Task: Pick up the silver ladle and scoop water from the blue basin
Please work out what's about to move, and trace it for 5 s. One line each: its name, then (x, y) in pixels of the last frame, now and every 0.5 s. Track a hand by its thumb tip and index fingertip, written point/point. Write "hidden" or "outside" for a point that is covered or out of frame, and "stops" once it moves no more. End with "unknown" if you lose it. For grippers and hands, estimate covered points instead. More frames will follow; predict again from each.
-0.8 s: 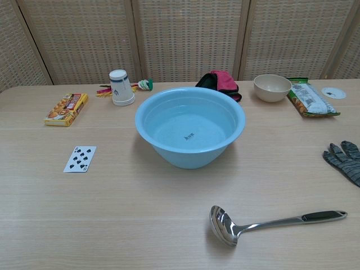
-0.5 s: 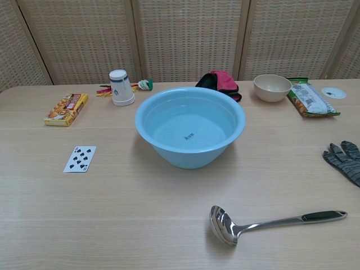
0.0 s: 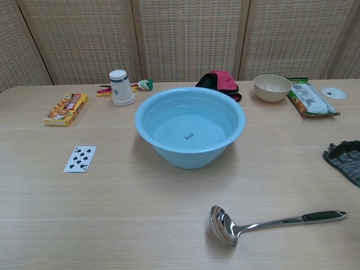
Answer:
silver ladle with black handle: (271, 224) (271, 224) (271, 224) (271, 224) (275, 228) (278, 222) (277, 191) (263, 133) (223, 86) (218, 99) (216, 112)
five-fingered robot hand: (359, 183)/(329, 157) (330, 229)/(308, 204) (321, 228)/(304, 209) (315, 226)/(303, 213) (317, 224)/(308, 214) (325, 215)/(317, 206) (331, 183)/(324, 174) (317, 124)/(311, 117) (268, 67)/(264, 61) (256, 77)/(251, 71) (250, 88)/(244, 81)

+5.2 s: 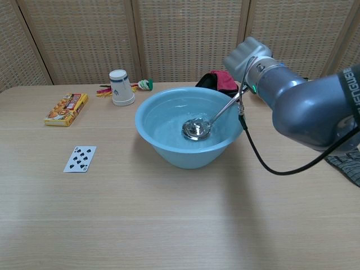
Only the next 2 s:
silver ladle with black handle: (217, 117) (211, 125) (216, 119) (226, 100) (231, 91)
five-fingered robot hand: (249, 92)/(243, 86) (245, 101)/(239, 97) (251, 98)/(244, 92) (261, 79)/(256, 73) (265, 70)/(261, 64)

